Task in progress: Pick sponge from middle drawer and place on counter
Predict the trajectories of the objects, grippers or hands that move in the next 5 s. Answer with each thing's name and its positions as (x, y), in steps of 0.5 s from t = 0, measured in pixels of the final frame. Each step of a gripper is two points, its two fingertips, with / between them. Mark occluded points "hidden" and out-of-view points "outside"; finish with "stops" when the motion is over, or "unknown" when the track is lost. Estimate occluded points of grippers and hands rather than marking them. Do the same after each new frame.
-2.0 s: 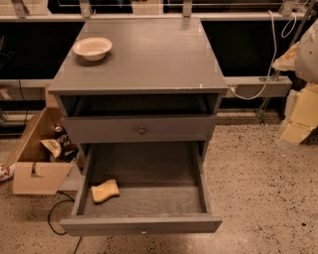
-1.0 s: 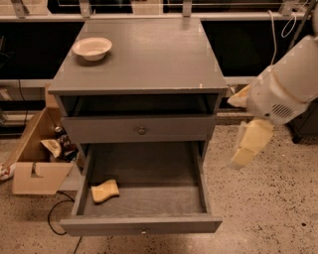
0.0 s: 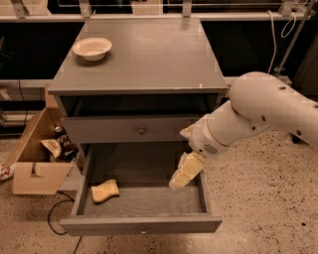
robot gripper with yellow fingers: (172, 187)/(180, 133) (167, 192)/(175, 139) (157, 202)/(161, 152) (143, 202)/(147, 156) (132, 201)/(137, 158) (124, 201)/(130, 160) (123, 202)/(129, 162) (120, 201)/(125, 162) (117, 202)/(120, 164) (112, 204)/(114, 166) (106, 205)/(106, 175)

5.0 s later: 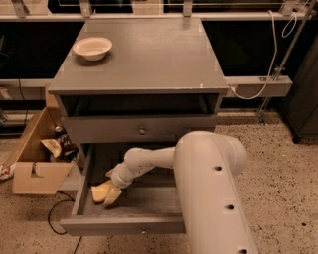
yellow sponge: (105, 191) (105, 191) (113, 189) (126, 184) (140, 178) (151, 169) (155, 150) (157, 122) (158, 104) (160, 84) (162, 59)
robot gripper with yellow fingers: (106, 205)/(106, 175) (106, 201)/(105, 180) (114, 196)/(113, 179) (127, 192)/(126, 175) (141, 187)/(140, 169) (152, 178)/(151, 159) (156, 160)/(156, 140) (159, 132)/(159, 111) (161, 113)/(161, 91) (160, 94)/(163, 73) (162, 68)/(168, 50)

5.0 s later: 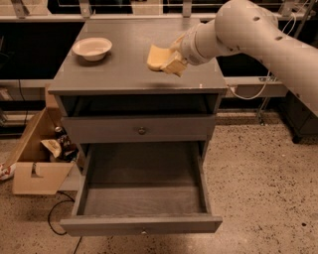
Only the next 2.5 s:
yellow sponge: (162, 59) (166, 56) (170, 53) (172, 56) (174, 60) (175, 63)
robot gripper with yellow fingers: (162, 68)/(168, 50) (165, 64)/(172, 48) (168, 60)/(175, 47) (171, 60)/(180, 47) (175, 60)/(185, 47) (177, 60)/(188, 47)

